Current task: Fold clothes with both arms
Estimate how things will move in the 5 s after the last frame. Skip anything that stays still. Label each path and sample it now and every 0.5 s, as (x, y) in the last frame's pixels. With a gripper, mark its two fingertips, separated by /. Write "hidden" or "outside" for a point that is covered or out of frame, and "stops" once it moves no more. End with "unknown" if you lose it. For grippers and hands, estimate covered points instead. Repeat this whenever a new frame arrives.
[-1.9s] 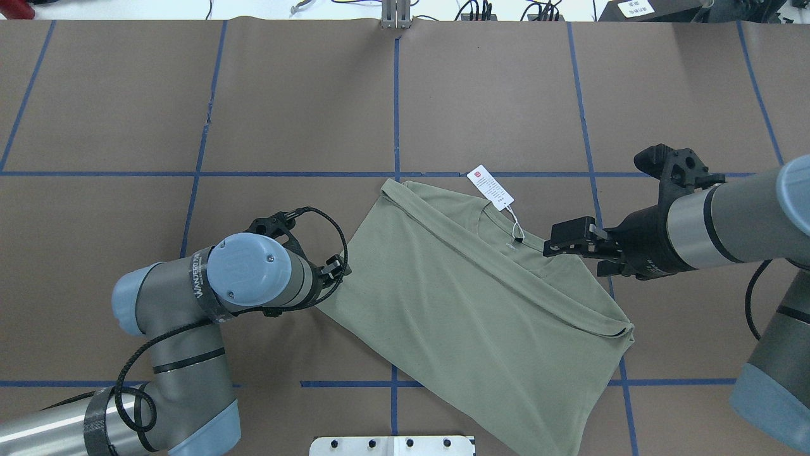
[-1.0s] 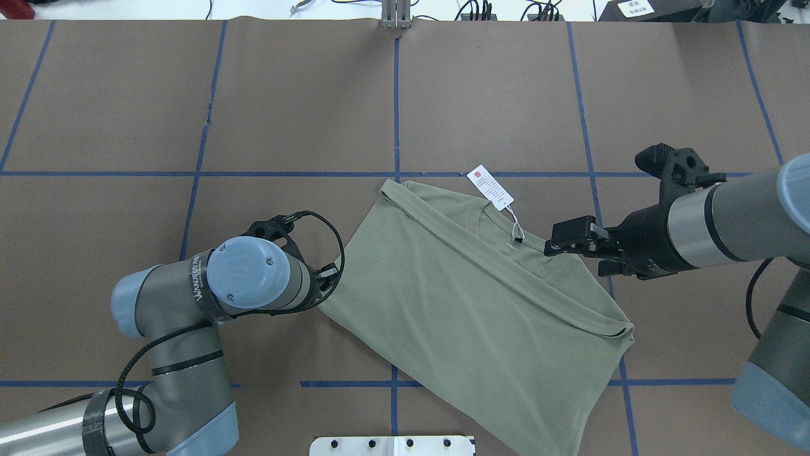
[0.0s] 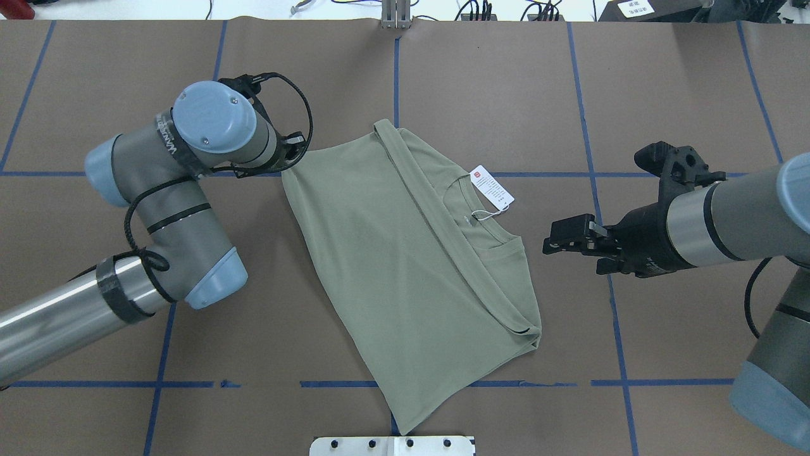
olive green shirt with tag: (409, 263) (395, 234) (387, 215) stops
robot's left gripper: (283, 163)/(284, 163) (307, 104)/(307, 104) (309, 81)/(323, 77) (281, 79)/(323, 73) (241, 98)/(288, 94) (232, 112)/(281, 108) (229, 116)/(278, 112) (226, 119)/(275, 115) stops
robot's right gripper: (545, 248)/(594, 267) (542, 246)/(591, 265) (536, 242)/(585, 260) (491, 253)/(542, 263) (435, 275)/(485, 271) (429, 308)/(475, 293) (427, 315)/(471, 296) (419, 307)/(449, 291) (426, 301)/(446, 289) (429, 306)/(447, 295) (432, 306)/(443, 299)

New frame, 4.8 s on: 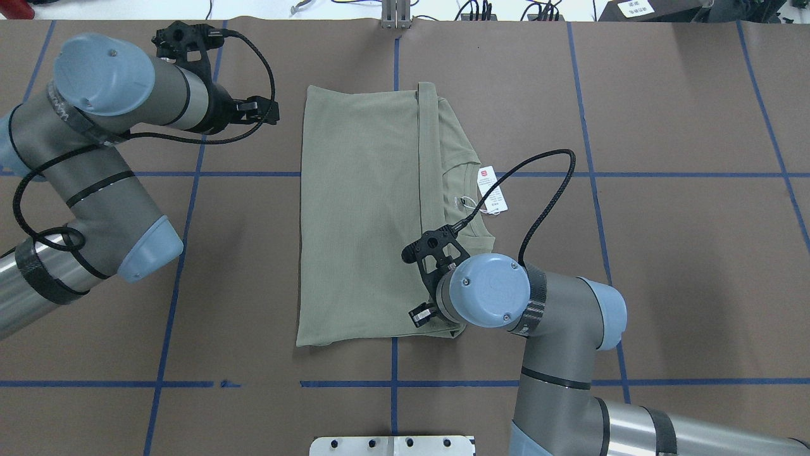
robot's left gripper: (225, 123)/(273, 119) (226, 123)/(274, 119) (227, 123)/(275, 119) (228, 125)/(275, 121) (229, 125)/(277, 121) (235, 131)/(282, 127) (237, 136)/(283, 133) stops
robot's right gripper: (430, 306)/(445, 298) (435, 305)/(441, 301) (445, 304)/(445, 304) (449, 309)/(449, 309) (461, 298)/(461, 298) (501, 300)/(501, 300) (504, 314)/(519, 306) (453, 300)/(494, 281) (434, 259)/(472, 244) (432, 246)/(451, 239) (435, 251)/(448, 247)

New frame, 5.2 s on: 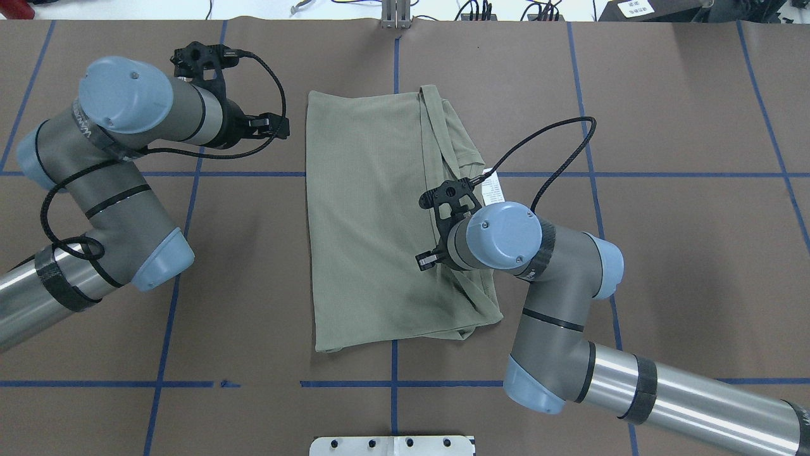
robot's left gripper: (238, 136)/(284, 134) (238, 136)/(284, 133) (239, 136)/(285, 132) (243, 136)/(288, 132) (244, 138)/(290, 133) (244, 138)/(290, 133) (246, 134)/(292, 130) (248, 127)/(294, 122) (248, 123)/(295, 119) stops
robot's right gripper: (435, 256)/(447, 251) (440, 256)/(440, 256) (444, 254)/(444, 254) (476, 263)/(476, 263) (492, 266)/(492, 266) (485, 253)/(505, 247) (453, 211)/(496, 200) (439, 157)/(481, 146) (440, 130)/(480, 121) (443, 125)/(482, 116) (460, 118)/(500, 108)

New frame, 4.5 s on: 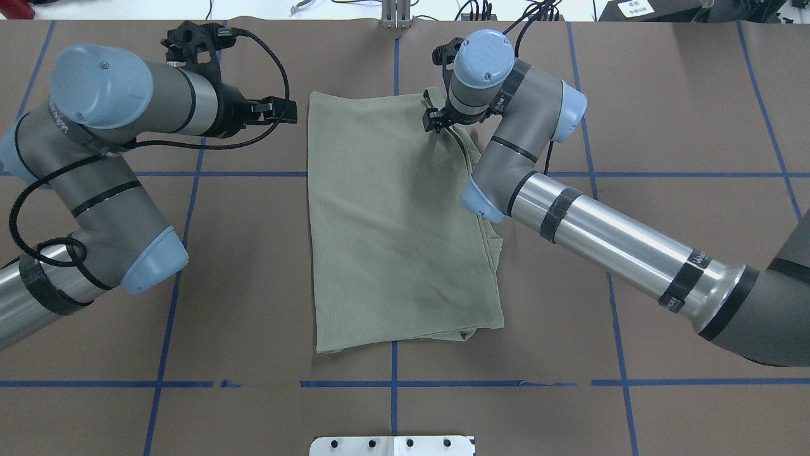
robot's left gripper: (247, 121)/(294, 117) (247, 120)/(294, 116) (272, 156)/(317, 143) (303, 243)/(345, 215) (311, 340)/(352, 311) (317, 363)/(357, 335) (314, 355)/(351, 328) (315, 351)/(348, 327) (331, 339)/(334, 337) (336, 342)/(337, 341) (337, 344)/(339, 343)
robot's right gripper: (443, 125)/(482, 116) (460, 117)/(500, 107) (451, 109)/(492, 101) (471, 169)/(516, 165) (484, 203)/(532, 202) (485, 206)/(533, 206) (484, 209)/(532, 208) (484, 209)/(532, 208) (483, 210)/(532, 210) (471, 240)/(519, 252) (458, 295)/(502, 322)

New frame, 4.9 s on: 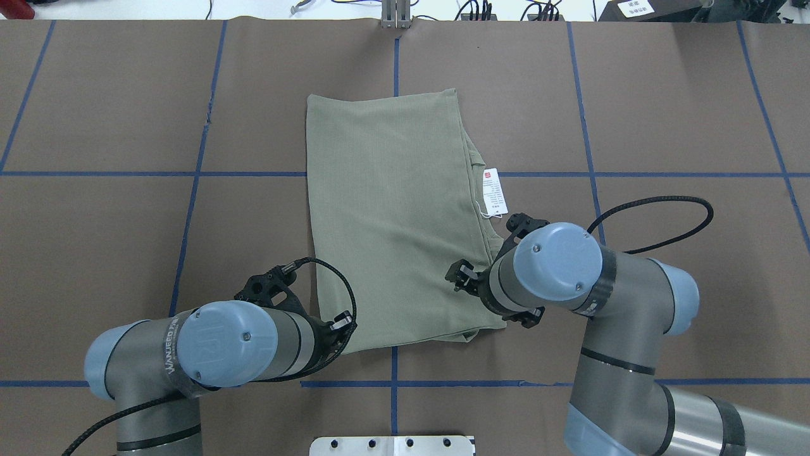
olive green shirt with tag: (399, 223) (399, 224) (399, 224) (399, 224) (399, 224) (399, 224) (399, 227) (399, 230) (401, 266) (401, 272) (403, 238)
robot's left gripper: (337, 344)/(338, 343) (339, 345)/(341, 344) (340, 344)/(342, 343) (340, 344)/(341, 343) (340, 344)/(342, 343) (339, 344)/(341, 343) (339, 344)/(341, 343) (338, 346)/(339, 345) (333, 381)/(334, 380) (337, 381)/(338, 380) (328, 262)/(329, 261)
robot's right gripper: (459, 286)/(503, 312) (460, 319)/(503, 346) (456, 316)/(498, 343) (451, 312)/(493, 339) (454, 315)/(496, 342) (458, 322)/(489, 341) (468, 332)/(471, 333) (459, 330)/(462, 332) (456, 365)/(459, 367) (465, 360)/(468, 362) (462, 268)/(464, 269)

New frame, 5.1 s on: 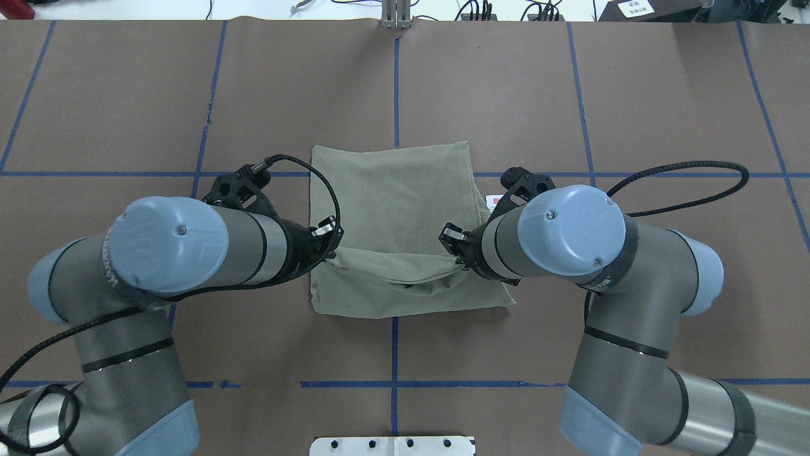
olive green shirt with tag: (404, 234) (403, 221) (400, 211) (399, 201) stops
robot's left gripper: (329, 252)/(330, 251) (328, 192)/(329, 191) (324, 159)/(325, 158) (291, 125)/(307, 115) (259, 116)/(300, 97) (154, 89)/(200, 82) outside outside outside outside outside
robot's right gripper: (460, 258)/(463, 260) (452, 188)/(454, 189) (442, 159)/(444, 160) (445, 131)/(461, 140) (454, 99)/(495, 119) (546, 79)/(591, 91) (710, 101)/(758, 94) outside outside outside outside

